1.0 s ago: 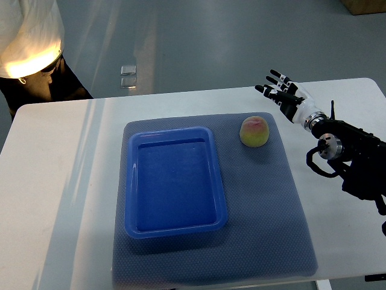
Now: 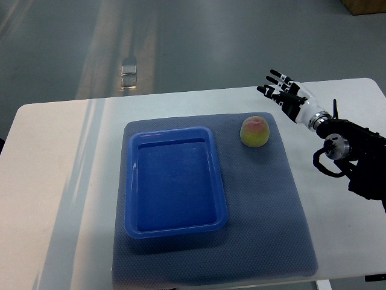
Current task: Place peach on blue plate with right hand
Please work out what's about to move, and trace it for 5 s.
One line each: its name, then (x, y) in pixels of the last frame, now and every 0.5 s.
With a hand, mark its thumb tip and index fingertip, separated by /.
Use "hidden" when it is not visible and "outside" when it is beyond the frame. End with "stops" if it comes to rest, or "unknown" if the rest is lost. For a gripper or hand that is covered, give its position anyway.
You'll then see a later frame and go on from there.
yellow-red peach: (255, 132) (255, 132) (255, 132) (255, 132) (255, 132) (254, 131) (250, 128) (235, 115) (194, 122) (169, 149) (176, 154)
black and white robot hand: (258, 88)/(271, 71) (258, 88)/(270, 70) (258, 100)/(264, 77) (259, 118)/(256, 90) (259, 137)/(248, 103) (260, 144)/(245, 110) (258, 140)/(244, 109) (243, 127)/(229, 97) (203, 133)/(187, 104) (179, 160)/(160, 132) (191, 148)/(169, 109)

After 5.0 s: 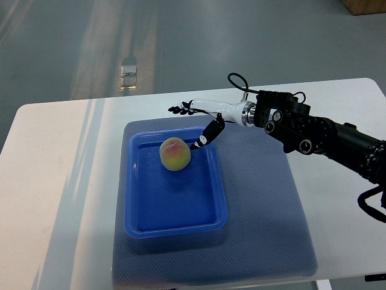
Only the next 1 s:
black and white robot hand: (191, 148)/(169, 109) (229, 102)/(235, 68) (253, 98)/(269, 77)

